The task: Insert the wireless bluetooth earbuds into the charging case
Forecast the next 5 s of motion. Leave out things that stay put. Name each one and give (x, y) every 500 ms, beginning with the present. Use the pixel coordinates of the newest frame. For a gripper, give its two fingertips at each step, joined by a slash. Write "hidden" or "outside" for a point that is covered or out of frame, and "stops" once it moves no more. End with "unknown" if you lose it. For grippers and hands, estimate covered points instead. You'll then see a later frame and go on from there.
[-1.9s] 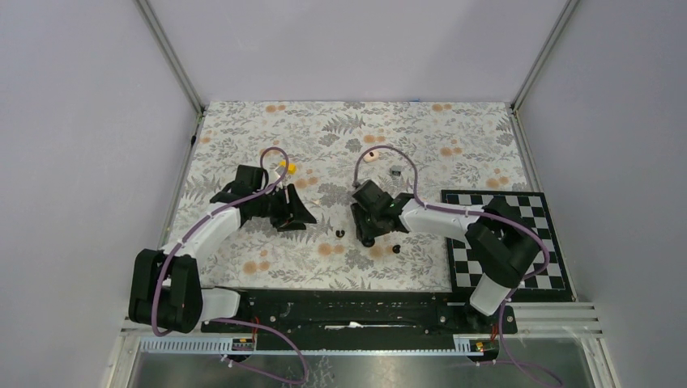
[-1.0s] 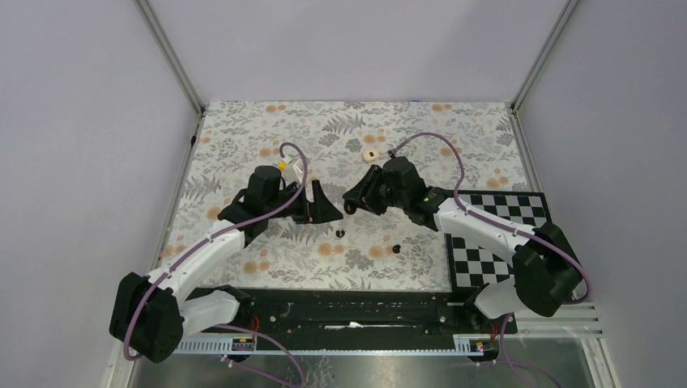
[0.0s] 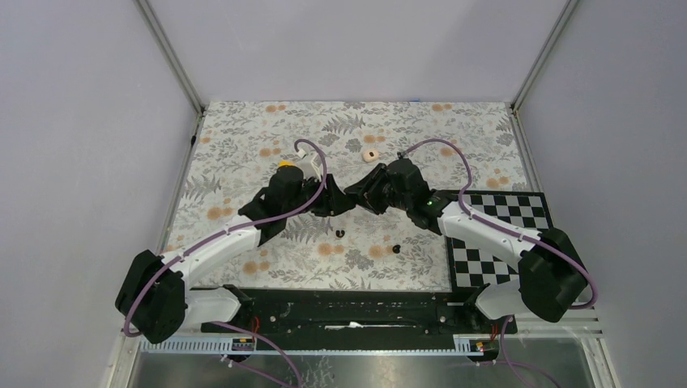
robot's left gripper: (347, 203)/(355, 203) (349, 200)/(350, 200) (353, 192)/(353, 191) (353, 191)/(353, 190) (352, 192)/(353, 190) (351, 195)/(351, 194) (349, 192)/(350, 191) (346, 191)/(348, 186) (347, 189)/(351, 187) (349, 195)/(351, 194) (349, 194)/(349, 193)
robot's right gripper: (346, 191)/(354, 199) (350, 187)/(365, 203) (363, 187)/(369, 193) (360, 184)/(362, 188) (358, 182)/(358, 185) (359, 186)/(360, 188) (356, 183)/(356, 185) (355, 189)/(355, 191) (354, 195)/(354, 196) stops

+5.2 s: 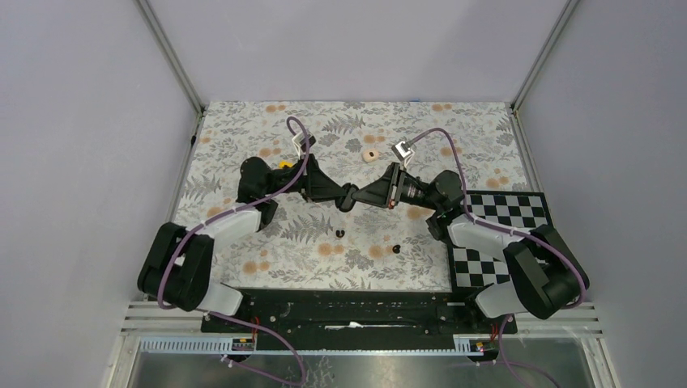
black charging case: (346, 197) (344, 194) (342, 191) (340, 188) (338, 188) stops
robot's left gripper: (348, 193)/(347, 191) (344, 190)/(342, 188) (343, 186)/(342, 185) (339, 184)/(340, 183) (336, 184)/(337, 182) stops
robot's right gripper: (352, 195)/(351, 196) (350, 193)/(348, 194) (349, 190)/(351, 194) (342, 192)/(347, 197) (342, 192)/(348, 197) (332, 190)/(339, 193) (333, 194)/(341, 198) (336, 193)/(341, 196) (334, 191)/(337, 194) stops

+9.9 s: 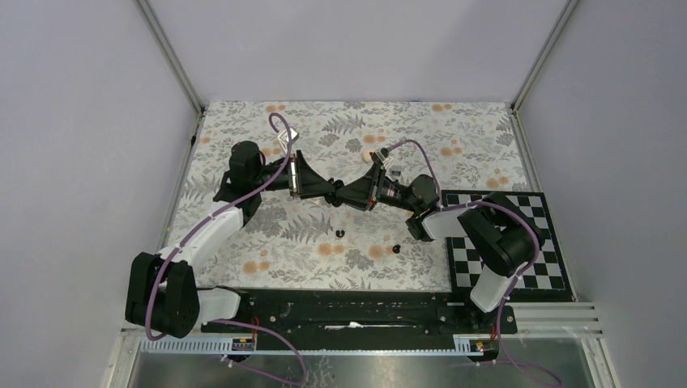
robot's right gripper: (335, 192)/(334, 195) (335, 192)/(334, 196) (335, 192)/(334, 196) (335, 192)/(334, 196) (335, 192)/(334, 196) (335, 192)/(334, 196) (335, 192)/(334, 196) (335, 192)/(334, 196) (335, 192)/(334, 196) (351, 183)/(352, 193) (389, 216)/(414, 219)

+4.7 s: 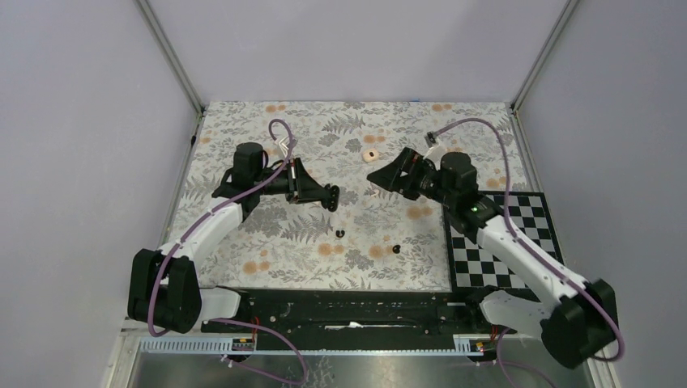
black charging case: (331, 197) (325, 208) (324, 209) (324, 209) (324, 209) (324, 210) (324, 210) (324, 210) (326, 210) (328, 205) (328, 203)
black earbud: (396, 249) (396, 249) (396, 249) (396, 249) (397, 249) (398, 249) (400, 250) (404, 250) (391, 233) (375, 216) (364, 215)
robot's left gripper: (329, 196)/(330, 194) (324, 207)/(326, 205) (323, 208)/(325, 206) (323, 208)/(325, 206) (323, 209)/(325, 207) (323, 209)/(325, 207) (323, 209)/(325, 207) (323, 209)/(325, 207) (325, 209)/(328, 208) (327, 204)/(328, 203) (326, 200)/(327, 200)
robot's right gripper: (368, 177)/(385, 183) (400, 249)/(414, 250) (394, 248)/(401, 249) (386, 244)/(393, 245) (388, 246)/(394, 246) (391, 246)/(397, 246) (397, 246)/(401, 247) (404, 248)/(404, 248) (391, 229)/(391, 229) (380, 209)/(380, 209) (369, 208)/(369, 208)

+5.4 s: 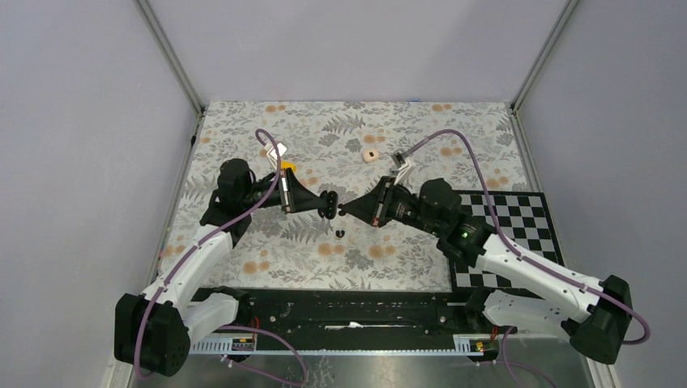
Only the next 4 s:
black earbud: (341, 209) (334, 205) (333, 202) stops
robot's right gripper: (343, 206)/(343, 206) (335, 202)/(335, 202) (336, 200)/(336, 200) (334, 195)/(334, 195) (335, 194)/(335, 194) (333, 195)/(333, 195) (334, 196)/(334, 196) (335, 196)/(335, 196) (330, 196)/(340, 198)

